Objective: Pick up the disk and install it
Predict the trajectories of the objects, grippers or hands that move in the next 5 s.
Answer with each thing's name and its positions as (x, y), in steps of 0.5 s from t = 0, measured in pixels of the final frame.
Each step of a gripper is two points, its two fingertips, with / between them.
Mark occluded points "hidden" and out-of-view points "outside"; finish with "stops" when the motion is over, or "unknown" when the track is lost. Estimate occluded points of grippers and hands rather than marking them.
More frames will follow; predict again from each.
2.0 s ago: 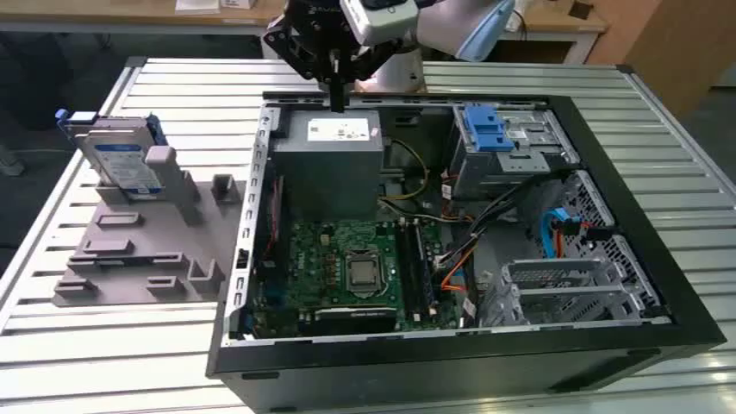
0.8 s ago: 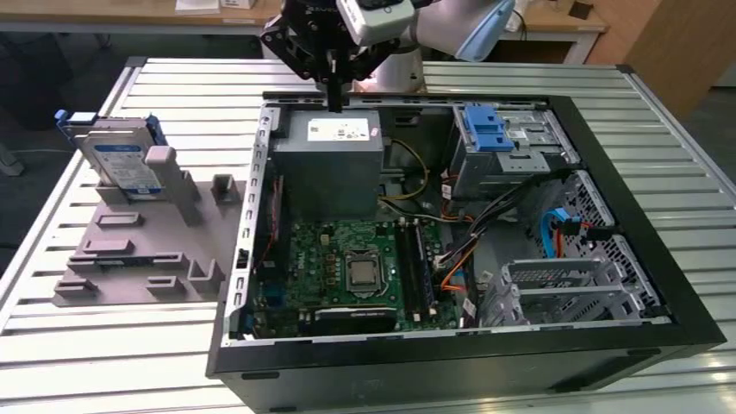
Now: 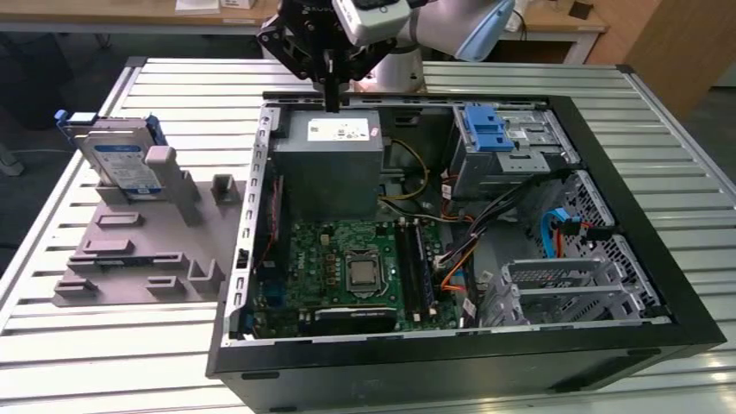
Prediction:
gripper: (336, 108)/(336, 108) (335, 108)/(334, 108) (334, 108)/(333, 108) (332, 108)/(332, 108) (330, 109)/(330, 109) (330, 109)/(329, 109) (328, 109)/(328, 109) (326, 108)/(326, 108) (324, 108)/(323, 108) (321, 107)/(321, 107) (318, 107)/(317, 107)

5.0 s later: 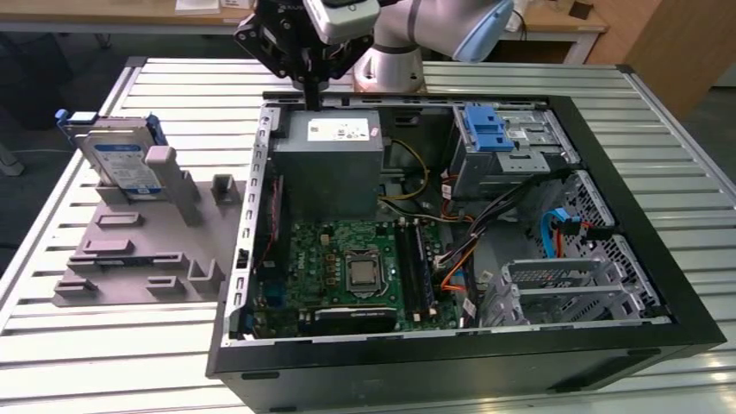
gripper: (318, 107)/(317, 107) (314, 107)/(314, 107) (312, 107)/(312, 107) (309, 107)/(309, 107) (307, 107)/(306, 107) (304, 107)/(304, 107) (302, 107)/(301, 107) (300, 107)/(299, 107) (298, 107)/(297, 107) stops

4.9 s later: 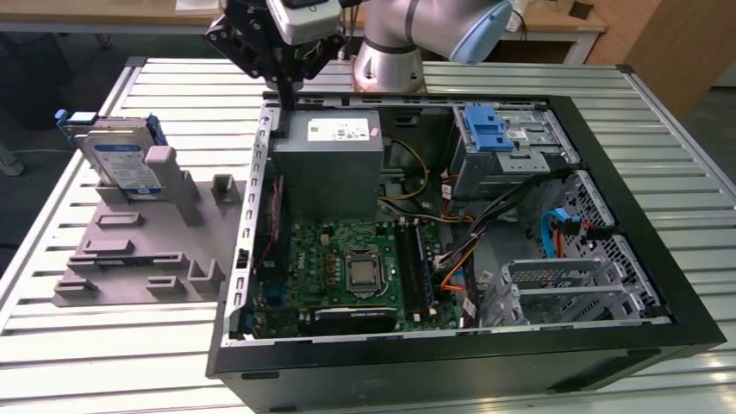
gripper: (294, 107)/(293, 107) (291, 107)/(291, 107) (289, 107)/(288, 107) (286, 108)/(286, 108) (284, 108)/(283, 108) (281, 108)/(281, 108) (278, 108)/(278, 108) (275, 108)/(275, 108) (272, 109)/(272, 108) (269, 109)/(269, 109) (266, 109)/(266, 109)

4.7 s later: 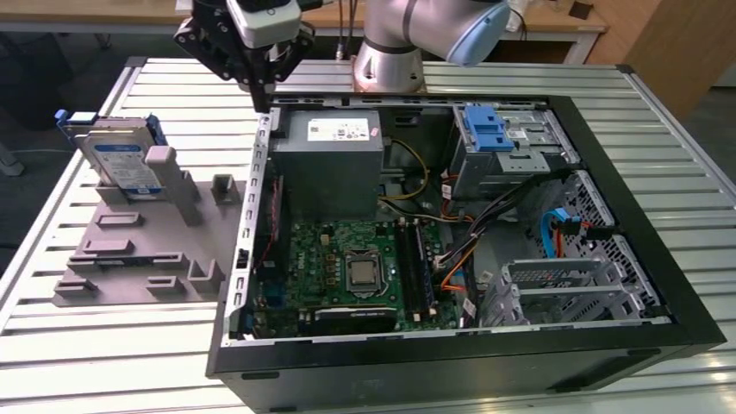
gripper: (268, 109)/(268, 109) (265, 109)/(265, 109) (263, 109)/(262, 109) (260, 110)/(259, 110) (257, 110)/(257, 110) (255, 110)/(254, 110) (253, 110)/(252, 110) (250, 111)/(250, 111) (248, 111)/(247, 111) stops

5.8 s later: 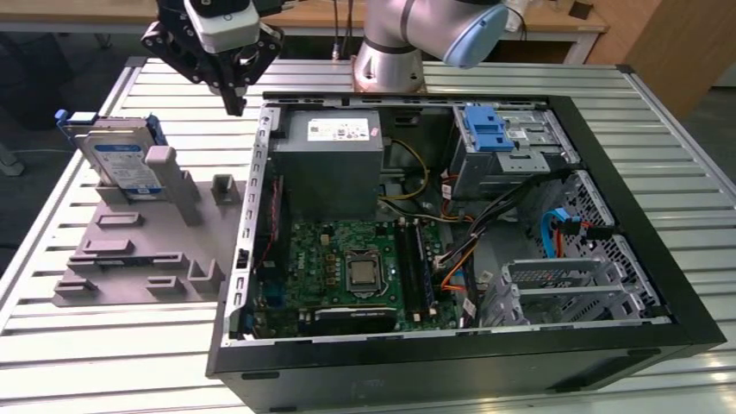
gripper: (241, 112)/(240, 112) (240, 112)/(239, 112) (237, 111)/(237, 111) (236, 111)/(235, 111) (235, 111)/(234, 111) (233, 111)/(233, 111) (232, 111)/(231, 111) (231, 111)/(230, 111) stops

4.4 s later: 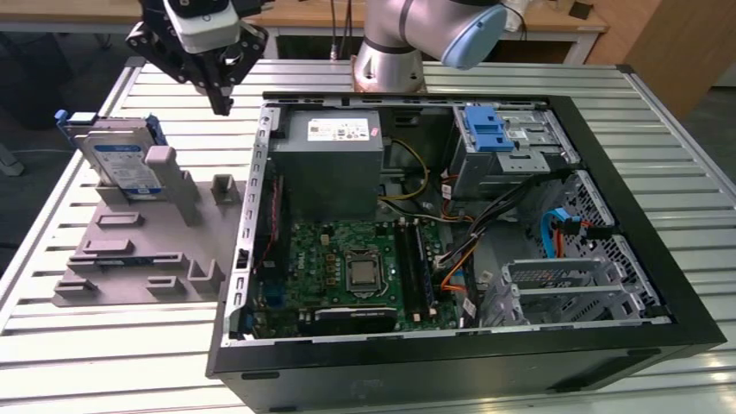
gripper: (228, 111)/(227, 111) (226, 111)/(226, 111) (225, 111)/(224, 111) (223, 111)/(223, 111) (222, 111)/(221, 111) (221, 112)/(220, 111) (219, 112)/(219, 112) (218, 112)/(218, 112) (217, 112)/(217, 112) (215, 110)/(215, 110) (210, 106)/(209, 106)

